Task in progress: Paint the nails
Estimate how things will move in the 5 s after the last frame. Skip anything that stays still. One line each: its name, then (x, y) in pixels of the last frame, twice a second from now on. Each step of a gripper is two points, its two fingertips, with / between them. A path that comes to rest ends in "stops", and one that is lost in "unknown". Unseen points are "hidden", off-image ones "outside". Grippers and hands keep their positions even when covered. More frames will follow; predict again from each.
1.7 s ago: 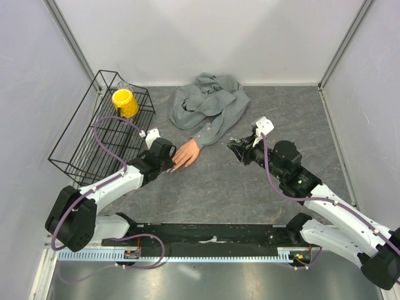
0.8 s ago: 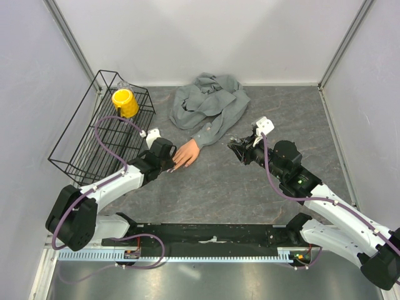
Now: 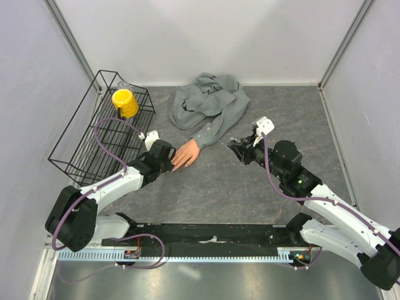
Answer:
glass nail polish bottle: (234, 141) (234, 141) (232, 147) (221, 161) (218, 163) (216, 164) (214, 165) (213, 165) (212, 165) (210, 165) (208, 167)
black nail polish brush cap: (173, 166) (171, 167) (166, 157) (193, 141) (200, 143) (203, 147) (206, 150) (207, 152) (207, 154) (207, 156) (207, 159)
robot's left gripper: (167, 163)/(168, 162) (166, 164)/(168, 163) (160, 155)/(161, 155) (192, 134)/(194, 135) (203, 141)/(203, 142) (206, 142)/(207, 144) (207, 144)/(207, 145) (207, 146)/(207, 147) (208, 148)/(208, 149) (209, 151)/(209, 152) (210, 154)/(210, 156)
robot's right gripper: (229, 143)/(233, 141) (229, 144)/(233, 141) (228, 147)/(231, 145) (215, 167)/(217, 163) (216, 167)/(218, 163) (210, 171)/(211, 167) (210, 170)/(211, 166) (209, 170)/(210, 166) (207, 170)/(208, 166) (205, 169)/(206, 165) (203, 171)/(204, 167)

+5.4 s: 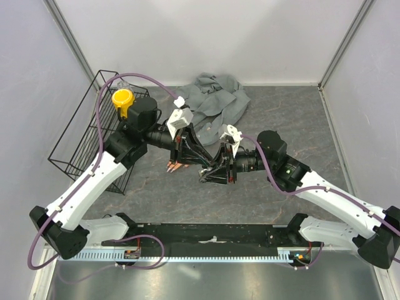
glass nail polish bottle: (206, 173) (209, 167) (211, 163) (214, 159) (213, 157) (215, 151) (218, 143) (220, 140) (220, 139) (220, 145) (217, 171)
black nail polish brush cap: (209, 164) (211, 159) (212, 155) (214, 151) (214, 147) (216, 140) (218, 133) (219, 130) (218, 128) (219, 134) (220, 161)
robot's left gripper: (212, 162)/(211, 164) (216, 151)/(216, 152) (217, 149)/(217, 151) (219, 146)/(219, 147) (217, 143)/(218, 152) (199, 126)/(207, 145) (200, 119)/(208, 123) (212, 119)/(221, 122) (217, 125)/(225, 128) (222, 133)/(224, 135) (224, 172)/(223, 175)
robot's right gripper: (200, 178)/(200, 174) (204, 169)/(204, 165) (204, 167)/(205, 162) (207, 163)/(207, 159) (205, 161)/(206, 156) (206, 160)/(207, 155) (211, 144)/(214, 141) (212, 142)/(215, 139) (212, 142)/(215, 138) (211, 146)/(213, 142) (210, 184)/(208, 178)

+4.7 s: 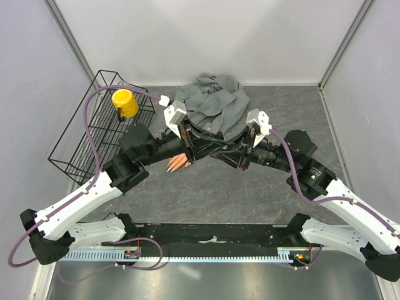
glass nail polish bottle: (220, 148) (215, 181) (218, 152) (224, 134) (224, 133) (223, 142) (216, 169) (219, 146) (223, 141) (226, 165) (221, 155)
black nail polish brush cap: (220, 137) (219, 172) (219, 142) (222, 123) (223, 121) (222, 132) (216, 160) (218, 136) (221, 131) (227, 155) (221, 145)
robot's left gripper: (225, 141)/(226, 143) (223, 174)/(221, 177) (202, 135)/(204, 158) (219, 122)/(228, 129) (221, 118)/(229, 123) (229, 135)/(229, 137) (223, 154)/(214, 175) (205, 121)/(212, 132) (221, 125)/(226, 129) (234, 158)/(234, 158) (222, 140)/(215, 167)
robot's right gripper: (211, 153)/(213, 148) (210, 186)/(208, 181) (211, 155)/(212, 150) (215, 135)/(218, 132) (216, 134)/(219, 131) (214, 148)/(216, 143) (208, 176)/(207, 171) (211, 148)/(213, 144) (213, 142)/(215, 138) (216, 170)/(215, 164) (213, 171)/(212, 166)

